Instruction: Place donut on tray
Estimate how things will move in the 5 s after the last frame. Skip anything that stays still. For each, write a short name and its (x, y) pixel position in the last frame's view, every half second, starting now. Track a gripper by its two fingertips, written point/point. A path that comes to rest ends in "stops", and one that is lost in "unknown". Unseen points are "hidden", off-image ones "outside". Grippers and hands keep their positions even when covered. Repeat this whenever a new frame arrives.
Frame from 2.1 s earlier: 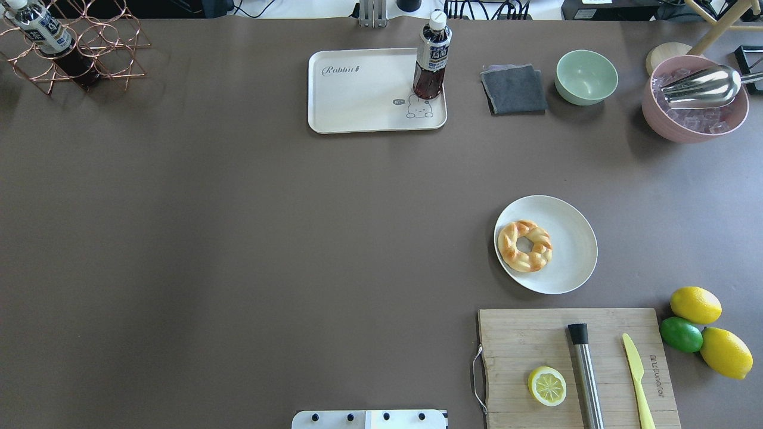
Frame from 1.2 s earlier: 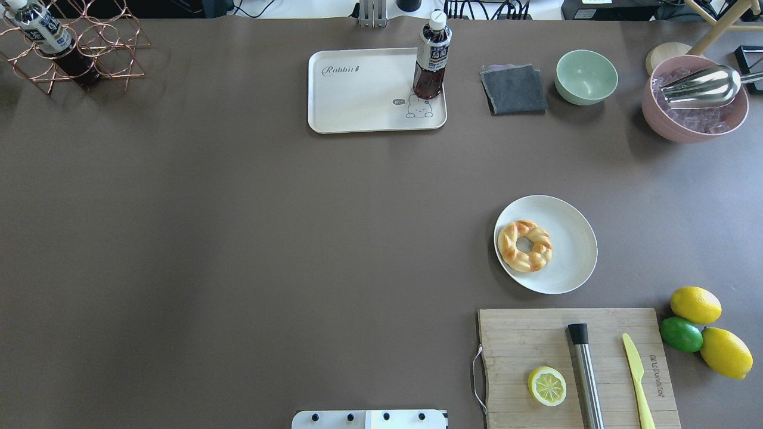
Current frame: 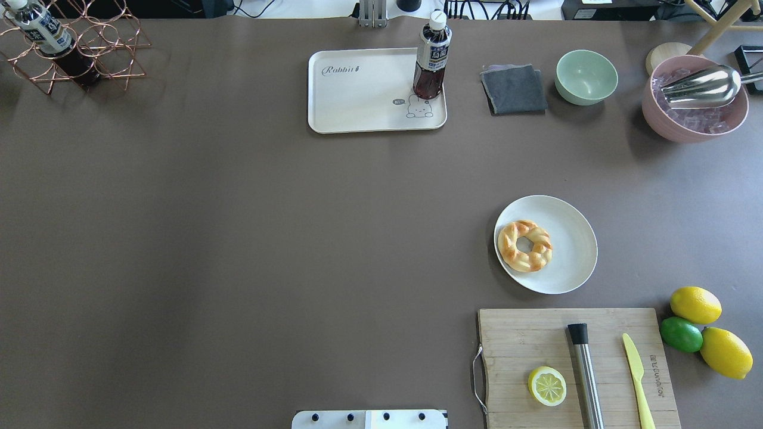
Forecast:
white round plate: (546, 244) (546, 244) (546, 244) (546, 244) (546, 244) (546, 244) (546, 244) (545, 245) (537, 252) (517, 224) (425, 187)
golden braided donut: (525, 245) (525, 245) (525, 245) (525, 245) (525, 245) (525, 245) (525, 245) (524, 246) (518, 255) (497, 229) (407, 190)
robot's right gripper: outside outside (656, 193)/(698, 192) (589, 218)/(627, 217) (566, 233)/(604, 233) (573, 241)/(601, 241) (584, 247)/(598, 247) (586, 248)/(594, 248) (581, 247)/(583, 247) (565, 222)/(567, 222) (482, 188)/(484, 189)

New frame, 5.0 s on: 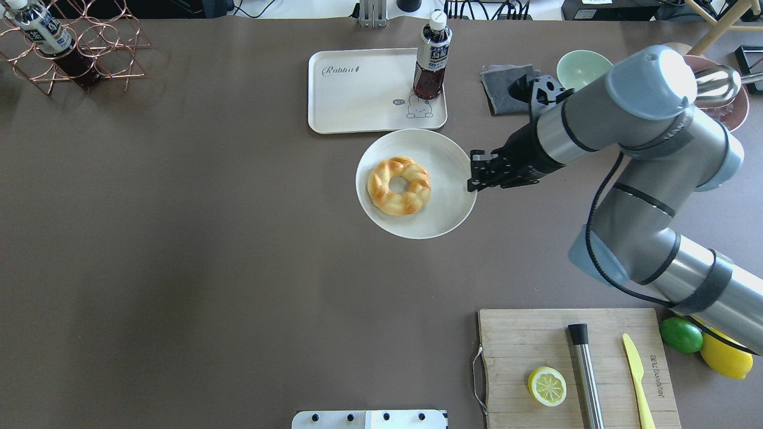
white round plate: (416, 184) (371, 186) (348, 194) (336, 198) (329, 199) (329, 198) (328, 198) (330, 201) (331, 199) (333, 196) (339, 180)
golden braided donut: (398, 186) (354, 189) (332, 196) (320, 199) (314, 200) (312, 200) (311, 199) (313, 201) (318, 199) (324, 196) (331, 181)
robot's left gripper: outside outside/(14, 100) (133, 127)/(172, 117) (239, 168)/(279, 158) (257, 178)/(289, 170) (268, 179)/(284, 175) (270, 182)/(285, 178) (277, 184)/(280, 183) (280, 191)/(282, 191) (279, 192)/(281, 192) (286, 181)/(288, 180)
robot's right gripper: (472, 187)/(473, 187) (425, 189)/(426, 190) (403, 200)/(404, 200) (391, 204)/(393, 205) (387, 204)/(389, 205) (386, 204)/(388, 205) (386, 204)/(387, 204) (386, 203)/(388, 203) (380, 197)/(394, 200) (390, 159)/(437, 175) (455, 129)/(501, 153)

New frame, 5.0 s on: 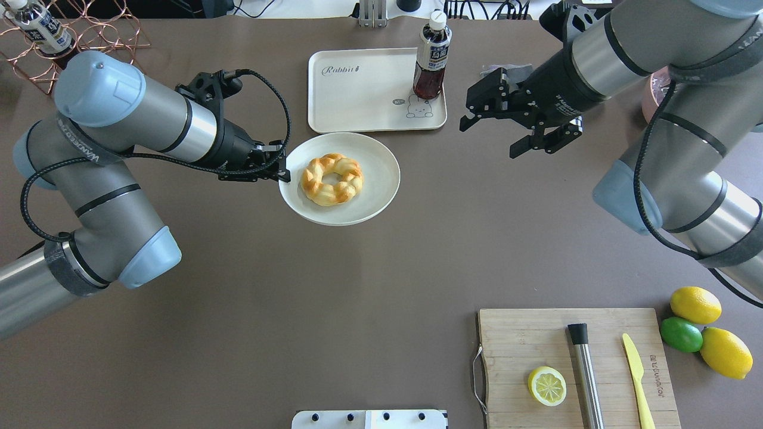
white round plate: (340, 179) (335, 134) (332, 97) (328, 71) (338, 67) (349, 74) (354, 81) (357, 85) stops
golden braided donut: (331, 180) (327, 135) (324, 99) (319, 74) (330, 71) (342, 77) (347, 84) (351, 88) stops
robot's left gripper: (286, 178)/(288, 177) (281, 138)/(283, 138) (281, 107)/(283, 106) (274, 78)/(276, 77) (294, 84)/(295, 83) (306, 90)/(307, 89) (311, 92)/(313, 91) (309, 99)/(326, 90) (257, 83)/(294, 69) (146, 66)/(188, 56) outside/(50, 69)
robot's right gripper: (463, 128)/(509, 152) (549, 143)/(592, 161) (673, 178)/(718, 185) outside outside outside outside outside outside outside outside

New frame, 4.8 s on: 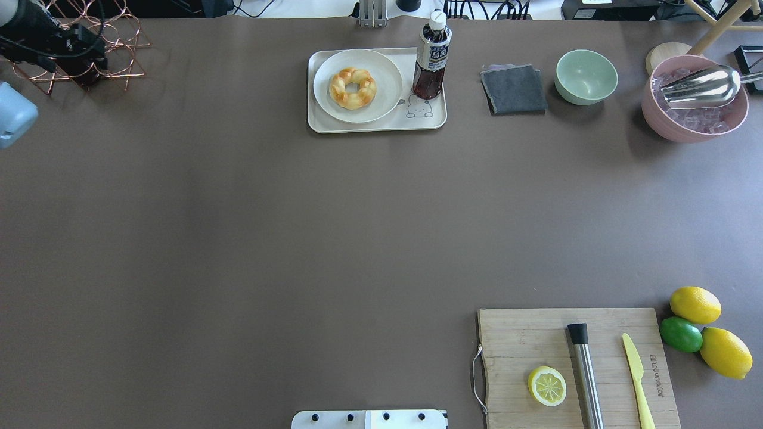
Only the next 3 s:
robot's left gripper: (63, 69)/(110, 66) outside outside outside outside outside outside

